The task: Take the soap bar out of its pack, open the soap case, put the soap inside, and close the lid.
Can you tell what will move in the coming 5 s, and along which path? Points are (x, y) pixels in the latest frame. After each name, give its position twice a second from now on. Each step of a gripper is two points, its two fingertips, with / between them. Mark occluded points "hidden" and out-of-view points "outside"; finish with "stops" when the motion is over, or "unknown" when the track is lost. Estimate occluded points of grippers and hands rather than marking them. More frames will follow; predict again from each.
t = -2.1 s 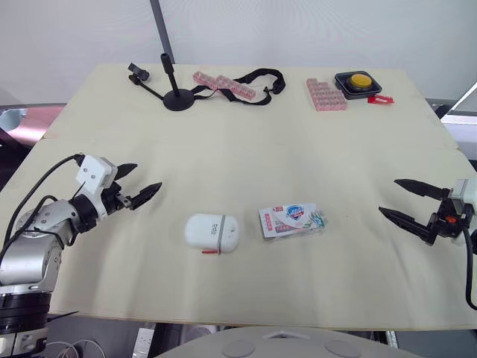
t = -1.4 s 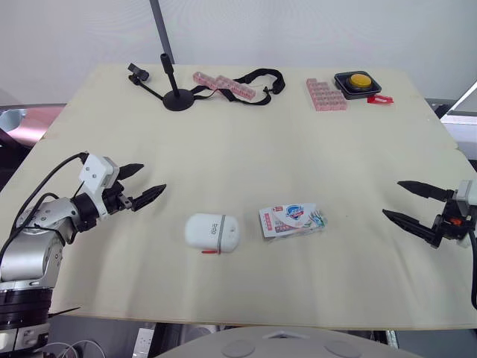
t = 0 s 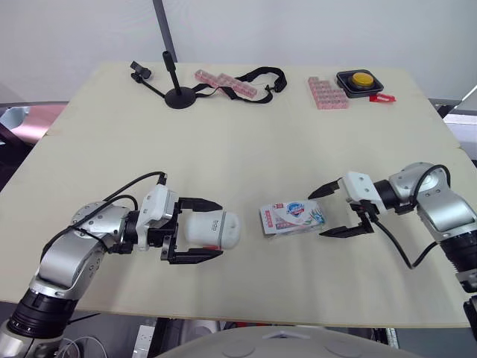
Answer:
white printed soap pack: (292, 221) (292, 221) (291, 222) (294, 220) (304, 211) (337, 198) (372, 180) (405, 161) (412, 164) (411, 168) (410, 168)
left gripper: (223, 208)/(224, 252) (224, 210)/(226, 254) (226, 209)/(228, 254) (226, 209)/(229, 254) (225, 209)/(228, 253) (217, 209)/(220, 252) (206, 205)/(211, 247) (195, 200)/(201, 241) stops
right gripper: (308, 198)/(319, 234) (305, 199)/(315, 235) (308, 201)/(313, 227) (313, 200)/(315, 220) (324, 191)/(323, 212) (359, 180)/(355, 201) (395, 172)/(386, 186) (430, 165)/(415, 172) (438, 174)/(416, 178) (457, 167)/(425, 179) (416, 187)/(399, 216)

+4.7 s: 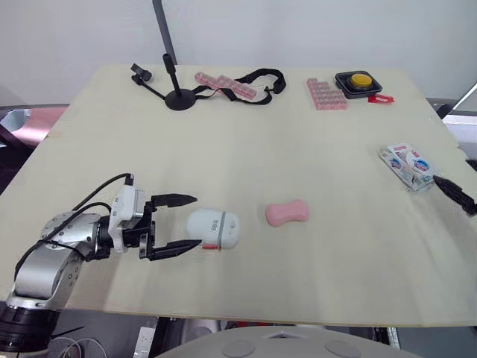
white soap case body: (206, 228) (205, 228) (204, 228) (205, 228) (207, 228) (207, 228) (214, 221) (225, 209) (236, 200) (244, 197) (247, 199)
white soap case lid: (231, 230) (231, 230) (231, 230) (231, 230) (232, 230) (233, 230) (241, 222) (253, 210) (266, 200) (276, 197) (280, 201)
left gripper: (198, 199)/(202, 241) (194, 200)/(197, 240) (195, 201)/(195, 239) (204, 204)/(199, 241) (209, 209)/(205, 245) (209, 210)/(205, 246) (216, 203)/(214, 239) (227, 190)/(227, 228) (238, 181)/(240, 219) (245, 178)/(248, 217) (248, 179)/(251, 218)
right gripper: (466, 160)/(433, 177) (383, 206)/(377, 243) (331, 230)/(340, 279) (326, 224)/(333, 272) (325, 222)/(331, 269) (324, 221)/(330, 267) (316, 210)/(318, 249) (304, 195)/(300, 220) (289, 188)/(281, 204) (280, 194)/(270, 206) (283, 196)/(272, 205)

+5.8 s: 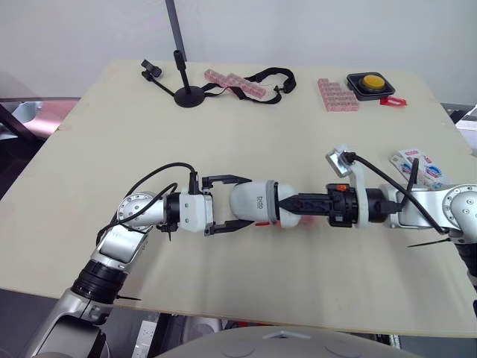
white printed soap pack: (420, 172) hidden hidden hidden hidden (415, 170) (410, 168) stops
white soap case body: (252, 201) (249, 202) (247, 204) (247, 206) (245, 208) (237, 212) (222, 218) (226, 221) (225, 224) (215, 225) (204, 226)
white soap case lid: (288, 206) (331, 194) (373, 181) (370, 182) (367, 183) (363, 183) (359, 181) stops
grey ribbed soap tray: (258, 203) (256, 204) (253, 206) (253, 208) (251, 209) (243, 213) (229, 220) (235, 224) (242, 230) (248, 234) (255, 239)
left gripper: (252, 181)/(254, 221) (248, 183)/(251, 222) (244, 186)/(247, 224) (244, 187)/(247, 226) (243, 189)/(245, 228) (236, 193)/(237, 231) (223, 201)/(218, 236) (227, 204)/(221, 239) (226, 206)/(218, 240) (216, 207)/(208, 241) (207, 208)/(197, 243)
right gripper: (287, 198)/(277, 204) (329, 186)/(319, 194) (371, 174)/(361, 184) (373, 170)/(358, 182) (367, 177)/(353, 200) (345, 202)/(346, 244) (334, 215)/(339, 261) (331, 213)/(334, 257) stops

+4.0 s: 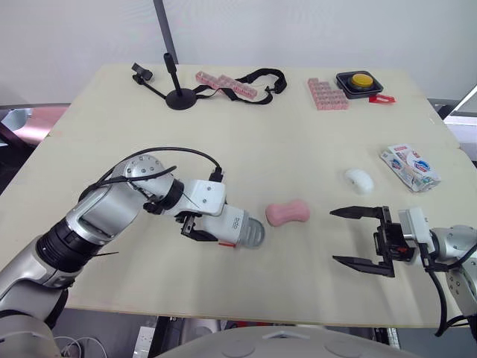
white soap case body: (225, 224) (215, 225) (204, 226) (201, 228) (200, 231) (198, 234) stops
grey ribbed soap tray: (242, 230) (248, 234) (255, 239) stops
left gripper: (226, 206)/(218, 240) (216, 207)/(208, 241) (207, 208)/(197, 243) (204, 210)/(195, 244) (204, 213)/(194, 250) (199, 215)/(188, 254) (185, 210)/(177, 250) (164, 203)/(165, 244) (167, 217)/(170, 263) (176, 237)/(180, 287) (179, 240)/(183, 290)
right gripper: (329, 213)/(332, 257) (330, 212)/(333, 256) (330, 212)/(333, 255) (330, 211)/(333, 253) (330, 210)/(333, 253) (331, 210)/(334, 253) (323, 203)/(326, 243) (311, 191)/(313, 229) (297, 190)/(300, 226) (282, 193)/(287, 226) (276, 194)/(282, 223)

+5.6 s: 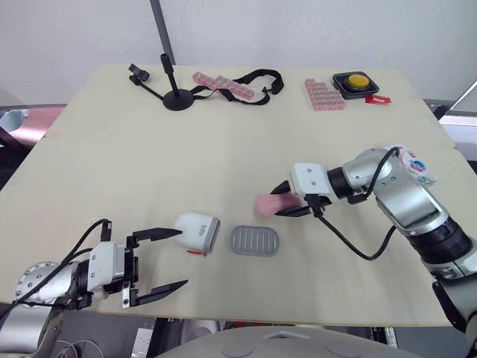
pink soap bar: (279, 203) (264, 220) (253, 235) (252, 239) stops
left gripper: (183, 232)/(189, 280) (185, 225)/(190, 272) (187, 220)/(192, 266) (186, 222)/(192, 267) (185, 218)/(186, 262) (183, 212)/(179, 256) (185, 210)/(176, 253) (193, 215)/(180, 254) (199, 216)/(185, 254) (202, 215)/(191, 251) (204, 214)/(195, 249)
right gripper: (270, 193)/(275, 214) (258, 210)/(259, 231) (249, 222)/(246, 246) (249, 218)/(245, 254) (276, 214)/(275, 254) (309, 209)/(312, 252) (329, 208)/(333, 252) (327, 212)/(331, 256) (326, 213)/(329, 257) (325, 212)/(329, 257) (318, 212)/(322, 255)

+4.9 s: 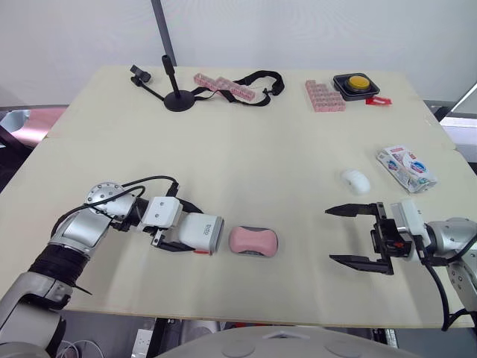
pink soap bar: (253, 241) (253, 241) (253, 241) (253, 241) (253, 241) (252, 240) (257, 229) (268, 216) (275, 210) (274, 209) (271, 208)
white soap case body: (200, 233) (198, 231) (197, 230) (197, 231) (197, 228) (197, 227) (200, 223) (218, 216) (238, 210) (249, 207) (254, 207)
grey ribbed soap tray: (254, 241) (254, 241) (254, 241) (254, 241) (254, 241) (253, 241) (258, 231) (268, 219) (275, 212) (274, 211) (271, 210)
left gripper: (204, 214)/(195, 249) (202, 212)/(193, 248) (200, 212)/(192, 247) (200, 212)/(192, 249) (199, 209)/(192, 245) (199, 208)/(192, 244) (202, 204)/(196, 239) (220, 198)/(215, 233) (239, 193)/(236, 227) (248, 190)/(246, 223) (253, 190)/(251, 224)
right gripper: (325, 212)/(329, 256) (292, 211)/(295, 253) (264, 212)/(264, 251) (253, 218)/(250, 255) (254, 220)/(252, 258) (254, 223)/(252, 256) (260, 217)/(257, 245) (272, 205)/(269, 232) (278, 199)/(276, 225) (275, 196)/(272, 226) (274, 193)/(271, 229)

